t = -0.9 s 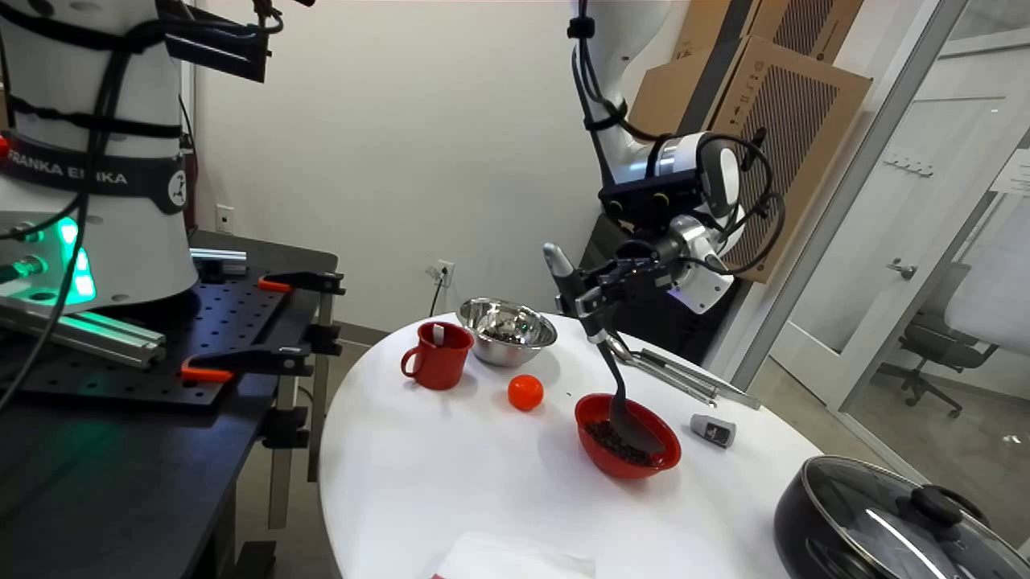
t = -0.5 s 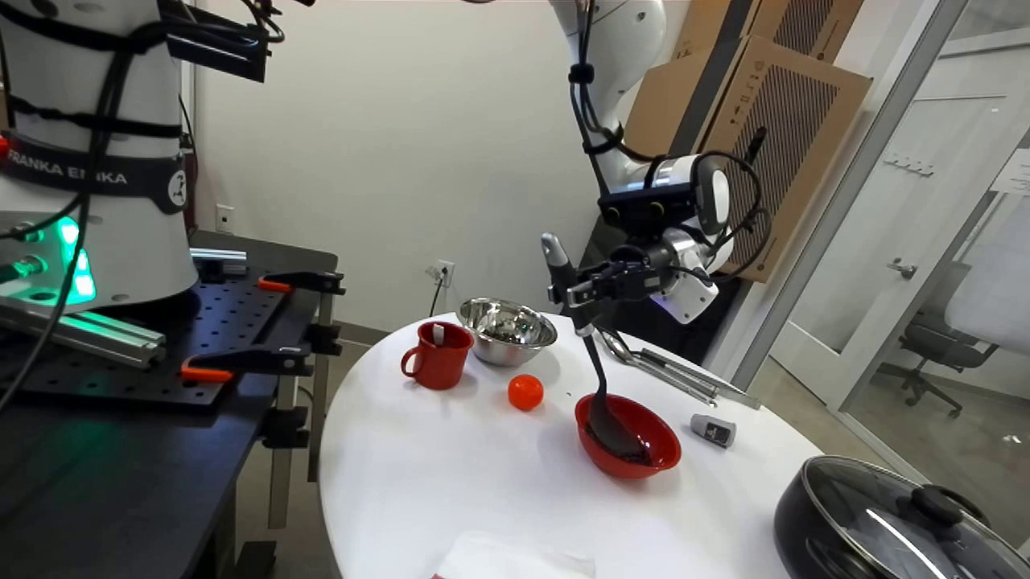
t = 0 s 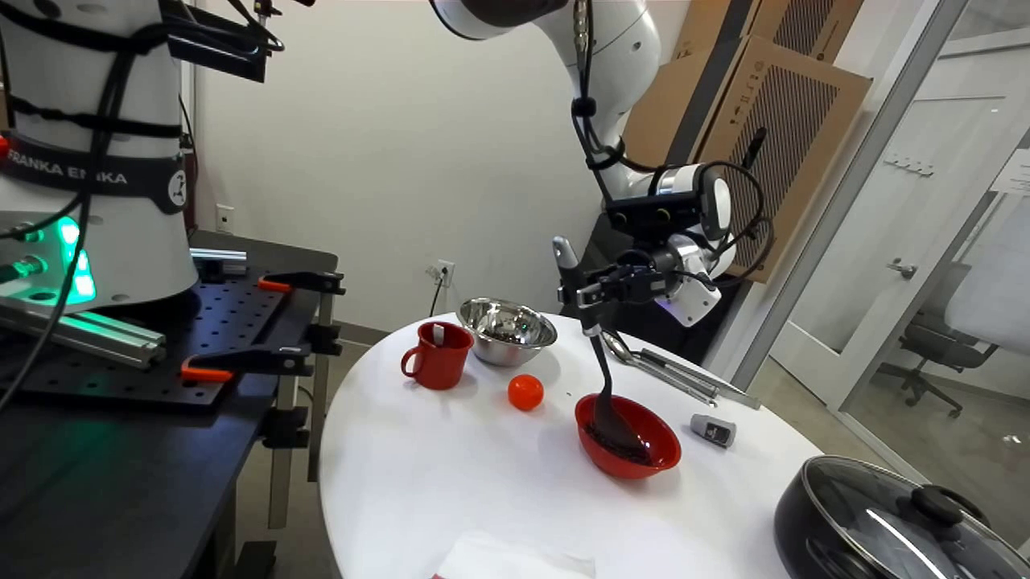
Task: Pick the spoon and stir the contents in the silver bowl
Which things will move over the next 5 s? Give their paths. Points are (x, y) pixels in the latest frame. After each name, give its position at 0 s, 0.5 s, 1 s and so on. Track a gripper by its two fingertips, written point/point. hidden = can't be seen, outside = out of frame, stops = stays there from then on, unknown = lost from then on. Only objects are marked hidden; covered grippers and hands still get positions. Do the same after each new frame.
black serving spoon with silver-tipped handle: (600, 352) (603, 346) (596, 311) (588, 300) (589, 300) (592, 301) (597, 299) (575, 317) (581, 359) (574, 391) (559, 432)
red bowl with dark beans: (628, 436) (628, 436) (628, 436) (628, 436) (628, 436) (628, 436) (628, 436) (628, 436) (628, 436) (637, 451) (639, 454)
gripper: (578, 301)/(559, 300) (584, 300)/(566, 298) (587, 262)/(568, 258) (582, 255)/(566, 249) (560, 279)/(551, 268) (562, 276)/(559, 262) (565, 275)/(564, 260) (554, 293)/(546, 282) (558, 352)/(544, 344) (553, 410)/(536, 404) (548, 415)/(519, 406)

